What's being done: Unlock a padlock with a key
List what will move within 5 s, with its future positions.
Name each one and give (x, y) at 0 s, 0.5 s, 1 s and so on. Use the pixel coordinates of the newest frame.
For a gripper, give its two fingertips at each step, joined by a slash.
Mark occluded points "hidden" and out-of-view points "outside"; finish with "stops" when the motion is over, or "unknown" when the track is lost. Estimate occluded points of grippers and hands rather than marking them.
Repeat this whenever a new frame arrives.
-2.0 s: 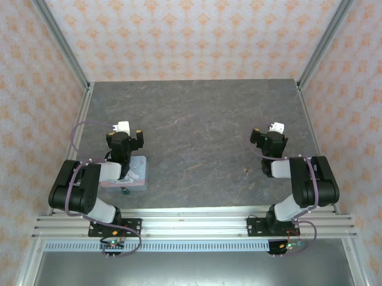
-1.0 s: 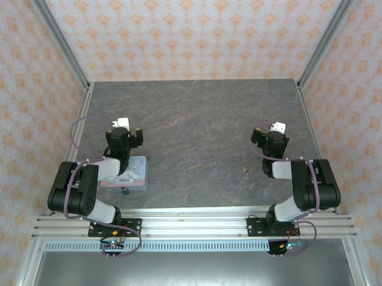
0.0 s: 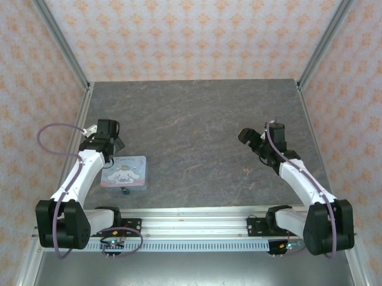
light blue cartoon tin box: (124, 173) (131, 173) (153, 178) (152, 178) (150, 178) (149, 178) (149, 178) (150, 176) (164, 164) (179, 156) (185, 155)
small teal padlock: (125, 191) (131, 191) (147, 194) (146, 194) (145, 193) (144, 192) (144, 192) (147, 191) (163, 180) (180, 172) (184, 171)
robot's left gripper: (95, 156)/(115, 143) (112, 161)/(131, 150) (138, 160)/(155, 150) (136, 155)/(155, 146) (134, 160)/(154, 152) (132, 161)/(152, 153) (128, 162)/(148, 155) (132, 165)/(152, 158) (145, 160)/(164, 153) (165, 153)/(183, 147) (168, 152)/(187, 145)
robot's right gripper: (238, 137)/(252, 142) (218, 145)/(237, 147) (193, 164)/(207, 165) (175, 186)/(183, 186) (170, 181)/(176, 182) (169, 179)/(176, 180) (166, 179)/(173, 179) (164, 177)/(168, 178) (178, 159)/(181, 160) (192, 147)/(200, 151) (193, 147)/(203, 152)

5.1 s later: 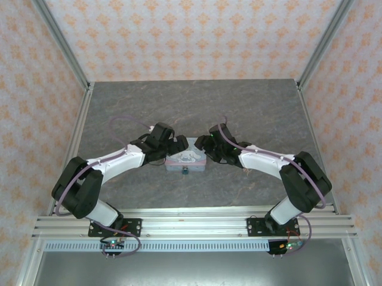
light blue cartoon tin box: (186, 154) (189, 153) (189, 153) (189, 153) (189, 153) (189, 153) (189, 153) (192, 146) stops
small teal padlock: (185, 171) (189, 170) (189, 170) (189, 170) (189, 170) (189, 170) (189, 170) (192, 162) stops
robot's left gripper: (169, 152)/(187, 145) (171, 150)/(189, 143) (159, 143)/(177, 135) (156, 142)/(175, 136) (162, 146)/(181, 141) (167, 151)/(185, 145) (172, 152)/(189, 145) (175, 145)/(193, 138) (166, 141)/(184, 133) (166, 141)/(184, 134) (172, 145)/(190, 139)
robot's right gripper: (194, 147)/(203, 151) (195, 144)/(210, 151) (215, 129)/(234, 136) (224, 146)/(238, 149) (230, 161)/(241, 164) (211, 152)/(219, 156) (204, 148)/(209, 151) (204, 139)/(209, 142) (217, 139)/(226, 146) (233, 160)/(244, 166) (234, 163)/(245, 168)

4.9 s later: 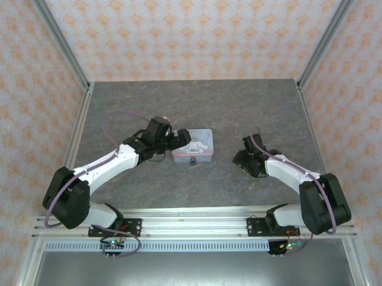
small metal keys on a ring: (247, 170) (241, 176) (238, 178) (237, 178) (236, 179) (234, 178) (233, 177) (233, 177) (233, 179) stops
robot's right gripper: (234, 162)/(245, 167) (230, 170)/(239, 174) (229, 170)/(237, 173) (230, 176)/(237, 178) (231, 180)/(233, 180) (227, 171)/(229, 172) (226, 174)/(235, 175) (224, 178)/(233, 176) (226, 180)/(233, 178) (227, 181)/(231, 180) (225, 180)/(230, 180)

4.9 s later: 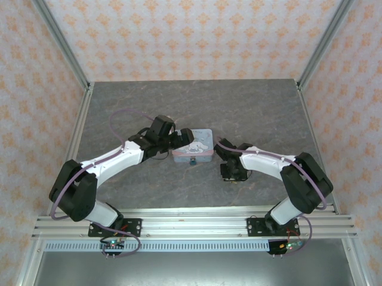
small metal keys on a ring: (233, 181) (233, 180) (232, 177) hidden hidden (201, 129) (200, 129) (201, 130) (201, 130) (200, 129) (199, 128)
robot's left gripper: (175, 144)/(193, 138) (175, 144)/(193, 138) (178, 146)/(195, 139) (189, 145)/(200, 133) (194, 142)/(197, 131) (199, 139)/(200, 129) (202, 137)/(202, 130) (202, 133)/(202, 132) (202, 133)/(202, 132) (202, 133)/(202, 129) (202, 134)/(202, 129)
robot's right gripper: (225, 180)/(230, 179) (228, 179)/(228, 179) (223, 170)/(223, 170) (214, 152)/(214, 152) (208, 136)/(208, 136) (200, 132)/(200, 132) (198, 132)/(198, 132) (200, 133)/(200, 133) (201, 132)/(201, 132) (198, 130)/(198, 130) (197, 129)/(197, 129)

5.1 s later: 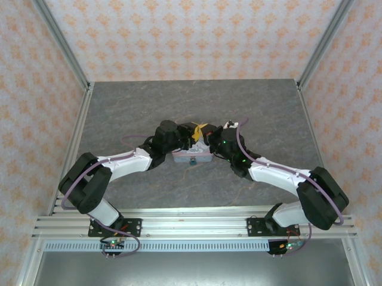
small metal keys on a ring: (199, 127) (200, 130) (202, 132) (200, 132) (198, 132) (198, 130) (198, 131) (198, 132) (199, 135) (197, 137) hidden
robot's left gripper: (202, 133)/(202, 129) (202, 131)/(202, 131) (203, 131)/(203, 131) (199, 128)/(199, 128) (197, 129)/(197, 129) (200, 125)/(200, 125) (200, 122)/(200, 122) (198, 120)/(198, 120) (189, 125)/(196, 118) (184, 131)/(192, 120) (190, 134)/(196, 125)
robot's right gripper: (197, 129)/(197, 129) (199, 132)/(199, 132) (202, 133)/(202, 133) (204, 135)/(204, 135) (206, 134)/(208, 138) (202, 129)/(205, 132) (197, 127)/(198, 128) (194, 128)/(195, 128) (197, 132)/(197, 132) (196, 133)/(196, 133) (192, 137)/(192, 137)

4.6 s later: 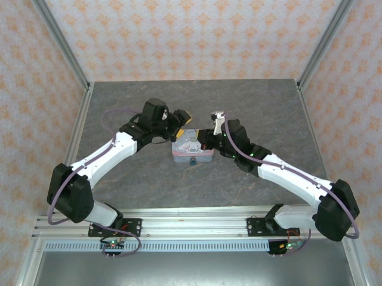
small metal keys on a ring: (196, 137) hidden hidden hidden hidden (187, 122) stops
robot's left gripper: (185, 132)/(192, 121) (192, 134)/(197, 126) (194, 135)/(198, 129) (197, 133)/(198, 132) (196, 133)/(196, 133) (189, 118)/(189, 118) (188, 117)/(188, 117) (185, 112)/(185, 112) stops
robot's right gripper: (195, 134)/(195, 134) (192, 137)/(192, 137) (193, 134)/(193, 134) (191, 136)/(191, 136) (195, 136)/(204, 131) (202, 129)/(208, 132) (193, 120)/(195, 125) (189, 122)/(189, 127) (186, 118)/(186, 124) (183, 118)/(183, 122) (184, 120)/(184, 120)

